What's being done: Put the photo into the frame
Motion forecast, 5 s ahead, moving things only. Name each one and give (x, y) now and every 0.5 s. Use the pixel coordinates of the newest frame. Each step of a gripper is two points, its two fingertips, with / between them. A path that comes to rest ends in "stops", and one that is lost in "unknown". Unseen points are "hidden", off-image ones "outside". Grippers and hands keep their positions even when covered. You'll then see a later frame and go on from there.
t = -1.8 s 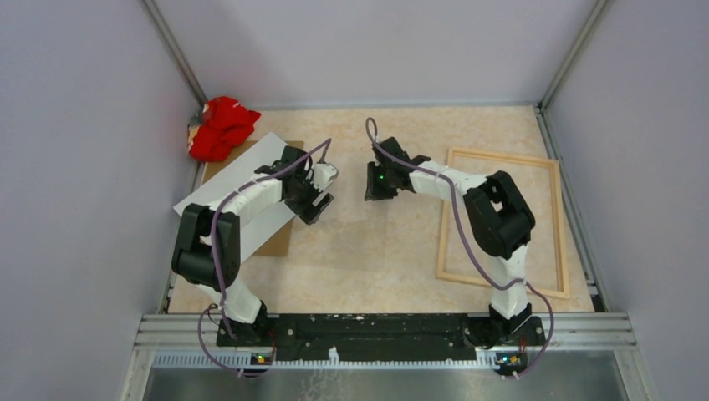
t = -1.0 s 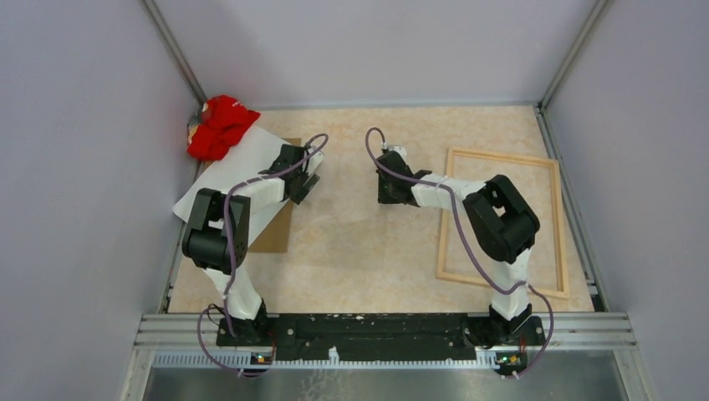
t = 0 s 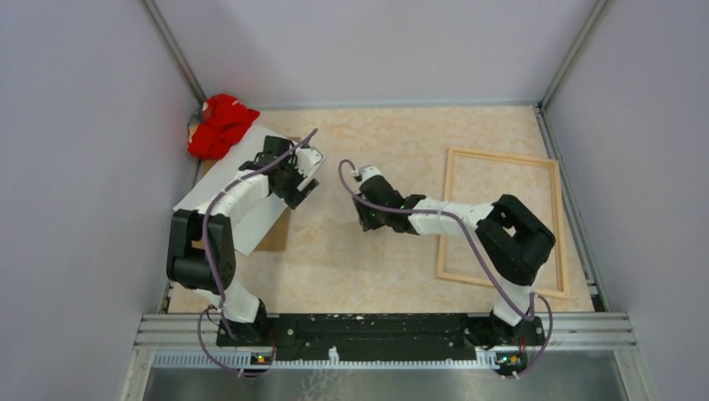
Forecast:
clear plastic pane: (347, 217) (347, 217) (347, 217) (347, 217) (347, 217) (349, 214) (352, 209) (355, 206) (357, 206) (358, 209) (361, 215)
robot's left gripper: (277, 181)/(297, 200) (237, 173)/(263, 183) (221, 182)/(248, 189) (219, 186)/(246, 191) (219, 186)/(246, 191) (229, 187)/(254, 192) (281, 183)/(303, 196) (280, 185)/(303, 200) (286, 179)/(308, 196) (290, 173)/(312, 190) (296, 173)/(318, 190)
robot's right gripper: (361, 221)/(371, 217) (286, 249)/(298, 231) (280, 253)/(291, 235) (270, 255)/(282, 237) (282, 255)/(292, 238) (307, 244)/(320, 231) (349, 183)/(369, 176) (388, 180)/(409, 180) (394, 187)/(415, 189) (389, 208)/(409, 212) (395, 207)/(416, 213)

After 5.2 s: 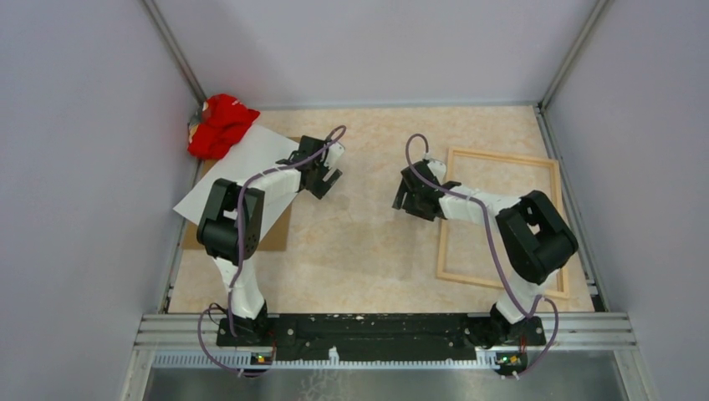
wooden picture frame: (503, 220) (503, 220) (503, 220) (521, 224) (530, 226) stops
clear plastic pane: (361, 215) (361, 216) (365, 218) (386, 224) (395, 227) stops
robot's left gripper: (299, 173)/(320, 191) (301, 174)/(321, 191) (319, 178)/(337, 197) (347, 190)/(363, 209) (343, 190)/(360, 209) (312, 187)/(332, 202) (310, 192)/(330, 207) (315, 191)/(335, 206) (316, 191)/(335, 206) (315, 193)/(334, 208) (320, 199)/(339, 215)
robot's right gripper: (398, 206)/(419, 213) (387, 198)/(405, 209) (388, 193)/(401, 206) (403, 188)/(417, 200) (424, 234)/(447, 241) (425, 244)/(449, 249) (398, 229)/(421, 233) (427, 252)/(452, 255) (420, 258)/(445, 259) (399, 235)/(422, 236) (434, 236)/(461, 241)

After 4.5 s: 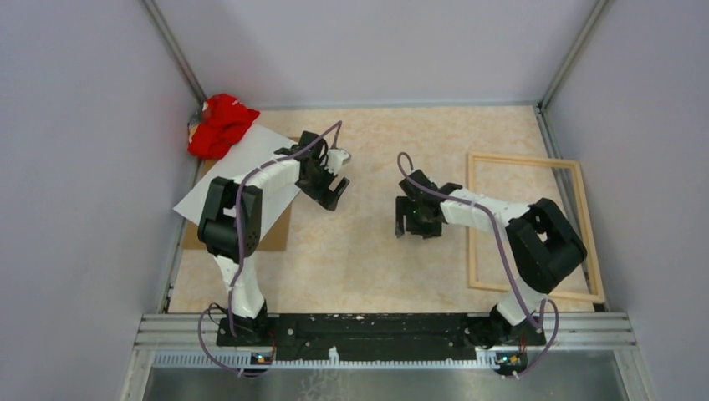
wooden picture frame: (530, 226) (530, 226) (530, 226) (530, 226) (530, 226) (530, 226) (530, 226) (530, 226) (526, 224) (500, 213) (470, 206)
clear plastic pane: (395, 227) (393, 227) (390, 227) (388, 227) (384, 228) (388, 229) (393, 229) (393, 229) (391, 229) (377, 224) (361, 220)
robot's left gripper: (315, 194)/(334, 209) (320, 199)/(340, 215) (326, 197)/(345, 213) (329, 197)/(349, 213) (332, 196)/(352, 212) (345, 194)/(363, 211) (343, 192)/(361, 209) (322, 190)/(342, 205) (321, 191)/(341, 206) (315, 193)/(335, 207) (308, 195)/(329, 208)
robot's right gripper: (401, 234)/(424, 236) (435, 236)/(462, 241) (435, 233)/(466, 242) (424, 221)/(452, 233) (405, 218)/(428, 233) (411, 216)/(431, 233) (428, 224)/(455, 239) (447, 231)/(480, 243) (445, 230)/(477, 238) (431, 215)/(460, 222) (387, 198)/(415, 200)

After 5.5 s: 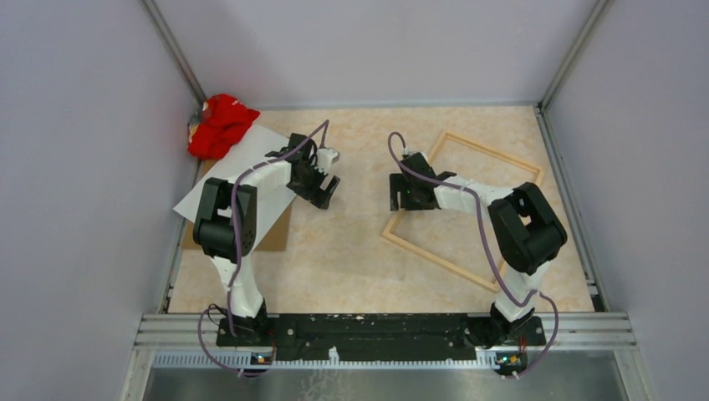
wooden picture frame: (466, 207) (476, 195) (468, 189) (483, 195) stops
robot's left gripper: (305, 194)/(326, 207) (305, 194)/(326, 207) (305, 194)/(326, 207) (301, 197)/(322, 209) (282, 183)/(304, 196) (281, 189)/(303, 203) (291, 188)/(312, 203) (293, 189)/(314, 204) (306, 191)/(327, 205) (320, 190)/(340, 205) (325, 189)/(344, 205)
robot's right gripper: (394, 207)/(416, 207) (419, 217)/(421, 216) (421, 225)/(427, 224) (432, 220)/(434, 220) (424, 219)/(447, 222) (401, 216)/(427, 220) (391, 211)/(415, 218) (386, 204)/(408, 215) (377, 202)/(394, 216) (381, 207)/(398, 221) (387, 202)/(404, 217)

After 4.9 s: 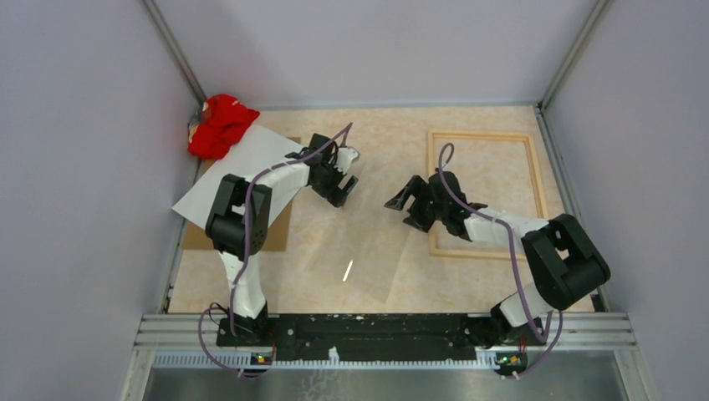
wooden picture frame: (486, 195) (486, 195) (496, 193) (510, 191) stops
clear plastic pane: (364, 227) (369, 230) (381, 233) (392, 234) (396, 234) (396, 234) (392, 235) (387, 235) stops
robot's left gripper: (325, 189)/(344, 205) (328, 189)/(347, 204) (333, 189)/(351, 205) (334, 189)/(352, 205) (343, 187)/(361, 203) (346, 186)/(363, 202) (338, 187)/(356, 202) (341, 188)/(359, 204) (344, 188)/(362, 204) (348, 187)/(365, 203) (357, 187)/(373, 204)
robot's right gripper: (386, 204)/(404, 219) (388, 205)/(406, 219) (383, 224)/(409, 223) (378, 291)/(398, 261) (396, 273)/(426, 255) (432, 277)/(466, 280) (446, 264)/(478, 275) (411, 243)/(440, 251) (402, 231)/(425, 242) (408, 226)/(428, 239) (409, 224)/(430, 236)

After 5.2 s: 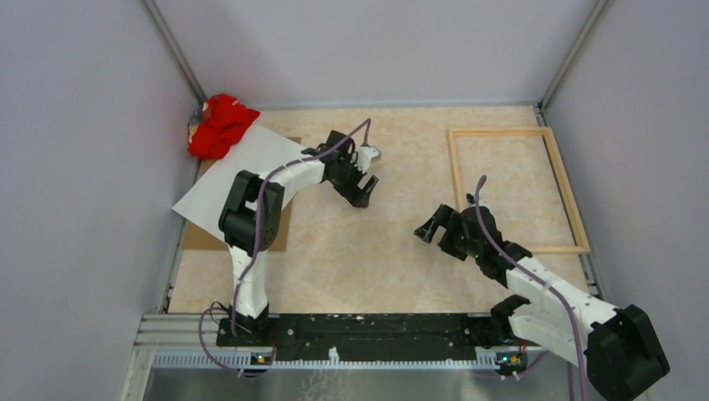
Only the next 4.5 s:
clear plastic pane: (382, 236) (379, 239) (375, 243) (374, 244) (372, 245) (378, 244) (383, 244) (388, 240) (393, 237) (397, 235)
robot's left gripper: (349, 189)/(366, 205) (309, 196)/(327, 213) (320, 201)/(337, 218) (325, 203)/(342, 221) (328, 205)/(343, 222) (332, 207)/(346, 224) (337, 210)/(349, 226) (342, 212)/(354, 228) (345, 213)/(356, 230) (355, 218)/(365, 235)
robot's right gripper: (417, 230)/(440, 243) (419, 248)/(445, 260) (412, 286)/(436, 296) (396, 315)/(419, 326) (391, 316)/(413, 330) (396, 298)/(413, 312) (403, 292)/(420, 306) (403, 282)/(420, 296) (401, 276)/(419, 289) (399, 270)/(420, 278)

